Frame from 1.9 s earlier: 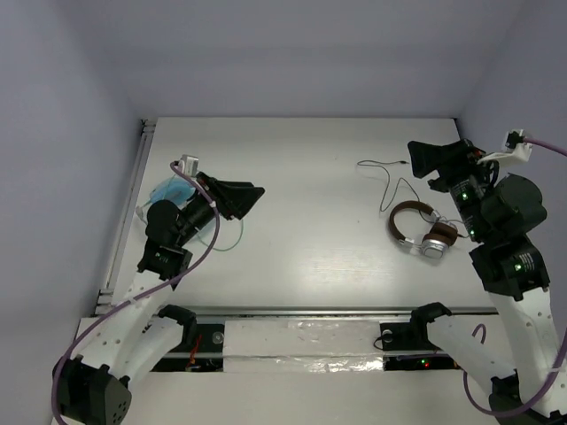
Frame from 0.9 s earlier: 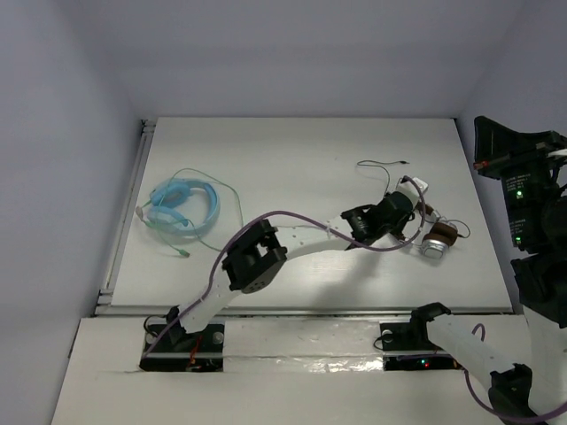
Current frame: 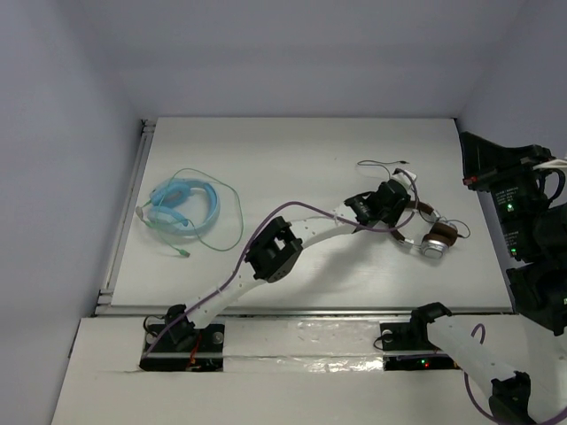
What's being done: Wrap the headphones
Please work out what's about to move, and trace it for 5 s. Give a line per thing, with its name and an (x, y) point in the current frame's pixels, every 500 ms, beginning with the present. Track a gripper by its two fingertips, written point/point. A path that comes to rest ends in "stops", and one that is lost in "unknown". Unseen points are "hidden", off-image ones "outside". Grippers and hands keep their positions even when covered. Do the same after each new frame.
brown and silver headphones with black cable: (423, 228) (422, 230) (414, 234) (408, 238) (387, 244) (338, 181) (297, 148) (293, 142) (292, 145) (292, 185) (315, 193)
robot's left gripper: (387, 210)/(395, 214) (381, 209)/(392, 216) (380, 220)/(381, 221) (373, 223)/(384, 229) (367, 226)/(367, 227) (307, 164)/(307, 164) (249, 135)/(249, 135) (257, 116)/(257, 116) (259, 119)/(259, 119) (254, 164)/(254, 164) (294, 176)/(294, 176)
robot's right gripper: (465, 129)/(465, 129) (452, 133)/(452, 133) (447, 138)/(447, 138) (436, 147)/(436, 147) (434, 154)/(434, 154) (390, 158)/(402, 153) (352, 176)/(365, 164) (340, 182)/(356, 170) (340, 172)/(340, 172) (373, 119)/(373, 119) (345, 128)/(345, 128)

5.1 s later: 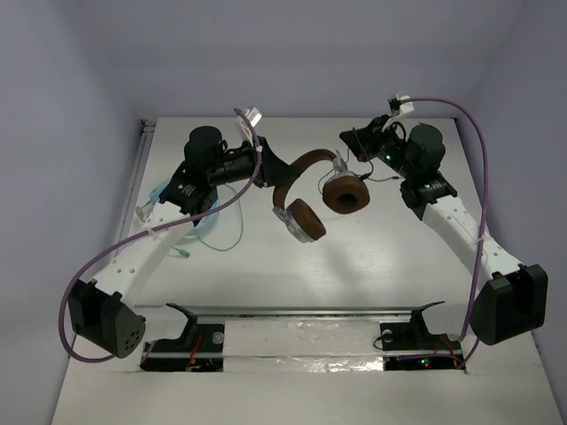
brown and silver headphones with black cable: (321, 193) (316, 180) (316, 165) (314, 124) (275, 120) (289, 173) (298, 212) (299, 232) (306, 241) (310, 236) (312, 217)
robot's left gripper: (299, 173)/(299, 173) (306, 156)/(306, 156) (304, 143)/(305, 143) (287, 115)/(287, 115) (239, 126)/(239, 126) (245, 174)/(246, 174) (255, 204)/(255, 204) (262, 215)/(263, 215) (267, 220)/(267, 221) (268, 212)/(268, 212) (273, 193)/(273, 193)
robot's right gripper: (343, 132)/(343, 132) (319, 168)/(332, 162) (302, 180)/(313, 174) (297, 195)/(297, 195) (291, 234)/(291, 234) (300, 254)/(300, 254) (308, 246)/(308, 246) (331, 217)/(331, 217) (353, 199)/(353, 199) (346, 195)/(349, 195) (315, 201)/(326, 198)

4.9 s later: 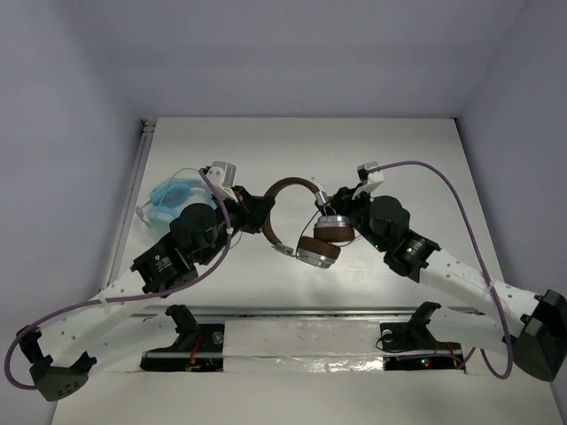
brown and silver headphones with black cable: (309, 224) (321, 194) (322, 178) (325, 175) (314, 150) (288, 134) (271, 160) (282, 208) (265, 202) (268, 216) (285, 222)
robot's left gripper: (271, 199)/(271, 199) (280, 168)/(280, 168) (278, 149)/(279, 149) (283, 149)/(283, 149) (271, 134)/(272, 134) (231, 114)/(231, 114) (227, 158)/(228, 158) (243, 205)/(243, 205) (227, 203)/(227, 203) (229, 212)/(229, 212) (248, 220)/(248, 220)
robot's right gripper: (319, 199)/(328, 196) (305, 207)/(320, 203) (300, 207)/(314, 203) (287, 208)/(300, 203) (287, 210)/(287, 210) (274, 288)/(274, 288) (274, 319)/(274, 319) (296, 280)/(296, 280) (310, 271)/(310, 271) (327, 239)/(327, 239) (303, 221)/(303, 221)

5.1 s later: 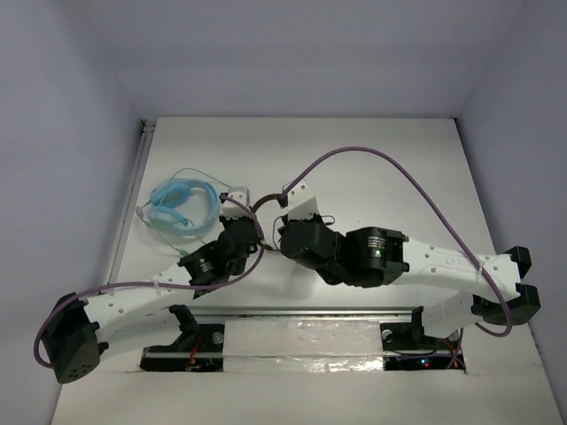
brown and silver headphones with black cable: (289, 223) (299, 242) (306, 255) (306, 259) (293, 230) (286, 198) (287, 174) (294, 175) (303, 200) (312, 224) (316, 237)
robot's left gripper: (251, 214)/(252, 214) (266, 218)/(267, 218) (275, 231)/(275, 231) (278, 233)/(279, 234) (266, 209)/(266, 210) (262, 181)/(263, 181) (263, 165)/(264, 165) (263, 173)/(263, 173) (268, 198)/(268, 198) (280, 225)/(280, 225) (282, 233)/(282, 233)
robot's right gripper: (294, 227)/(294, 227) (291, 217)/(291, 217) (331, 192)/(331, 192) (359, 196)/(359, 196) (350, 214)/(350, 214) (330, 227)/(330, 227) (304, 239)/(304, 239) (277, 250)/(277, 250) (272, 245)/(272, 245) (292, 231)/(292, 231) (305, 219)/(309, 220)

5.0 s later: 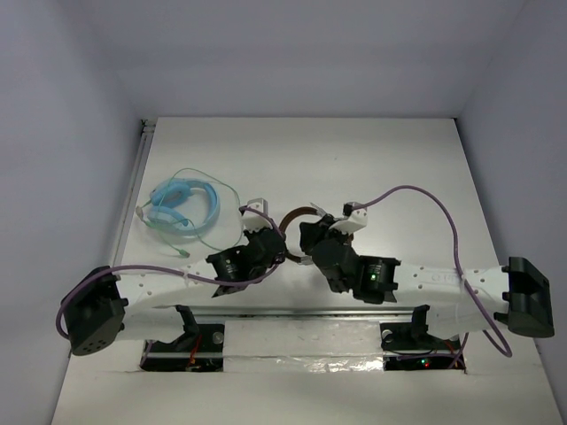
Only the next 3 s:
brown and silver headphones with black cable: (316, 236) (319, 251) (322, 249) (325, 246) (320, 222) stops
robot's left gripper: (281, 233)/(281, 233) (284, 241)/(284, 241) (286, 237)/(286, 237) (292, 233)/(292, 233) (286, 212)/(287, 212) (281, 206)/(295, 206) (250, 168)/(281, 164)
robot's right gripper: (305, 220)/(308, 221) (317, 211)/(331, 217) (327, 205)/(343, 212) (364, 191)/(364, 191) (380, 202)/(382, 203) (358, 206)/(385, 212) (425, 185)/(444, 196)

